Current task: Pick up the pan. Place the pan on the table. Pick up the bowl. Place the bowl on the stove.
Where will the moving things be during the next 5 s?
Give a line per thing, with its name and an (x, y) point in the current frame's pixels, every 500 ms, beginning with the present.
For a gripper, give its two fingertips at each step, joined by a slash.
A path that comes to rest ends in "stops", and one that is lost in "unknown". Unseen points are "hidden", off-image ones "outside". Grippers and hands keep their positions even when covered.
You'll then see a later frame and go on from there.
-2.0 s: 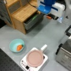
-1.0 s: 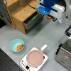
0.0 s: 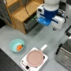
gripper: (44, 24)/(53, 29) (44, 28)/(53, 33) (43, 32)/(52, 37) (41, 37)/(50, 42) (40, 39)/(48, 45) (40, 41)/(48, 47) (40, 43)/(48, 48) (39, 44)/(47, 49) (39, 44)/(46, 49) (39, 44)/(47, 49) (39, 44)/(47, 49)

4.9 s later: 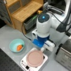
pink pan with white handle: (36, 57) (36, 57) (36, 57) (36, 57) (35, 56) (34, 56) (34, 55) (34, 54) (34, 50) (36, 46) (40, 41)
gripper: (39, 44)/(47, 49) (39, 44)/(47, 49) (40, 44)/(47, 49) (40, 44)/(46, 48) (42, 46)/(44, 47) (43, 46)/(44, 47) (42, 45)/(44, 46) (42, 43)/(44, 44) (41, 39)/(43, 41) (42, 35)/(44, 36) (46, 30)/(48, 31)

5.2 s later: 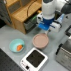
pink pan with white handle: (41, 39) (43, 39) (44, 39) (43, 40) (43, 40) (43, 40) (43, 41) stops
gripper: (47, 29)/(49, 30) (49, 29)/(51, 30) (49, 30)/(51, 30) (49, 30)/(51, 31) (49, 31)/(50, 32) (49, 31)/(50, 32) (49, 32)/(50, 32) (49, 32)/(50, 33) (47, 31)/(52, 34) (46, 31)/(53, 34) (46, 30)/(54, 34)

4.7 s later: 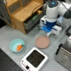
gripper: (46, 31)/(53, 34) (46, 29)/(54, 32) (45, 27)/(53, 31) (44, 27)/(52, 31) (44, 27)/(52, 31) (44, 27)/(52, 31) (44, 27)/(51, 31) (42, 27)/(50, 31) (39, 29)/(47, 33) (38, 29)/(45, 33) (38, 26)/(46, 31)

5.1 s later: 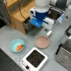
gripper: (37, 26)/(45, 30) (37, 24)/(45, 28) (36, 24)/(45, 28) (34, 23)/(43, 28) (30, 24)/(38, 29) (25, 24)/(33, 29) (22, 25)/(30, 30) (18, 26)/(26, 31) (15, 29)/(22, 33) (14, 33)/(21, 37) (12, 34)/(19, 39)

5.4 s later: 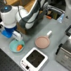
teal bowl: (17, 46) (17, 46) (17, 46) (17, 46) (17, 46) (17, 46) (17, 45) (17, 45) (18, 45) (19, 43) (20, 42)
orange toy carrot: (20, 48) (20, 48) (20, 48) (20, 48) (20, 48) (20, 48) (20, 47) (20, 47) (21, 46) (22, 45) (22, 44)
gripper: (10, 35)/(17, 40) (10, 37)/(16, 41) (10, 39)/(17, 44) (10, 40)/(17, 44) (10, 40)/(17, 44) (11, 41)/(16, 44) (13, 42)/(14, 42) (13, 42)/(14, 42) (14, 41)/(14, 41) (15, 39)/(15, 39) (16, 38)/(16, 38)

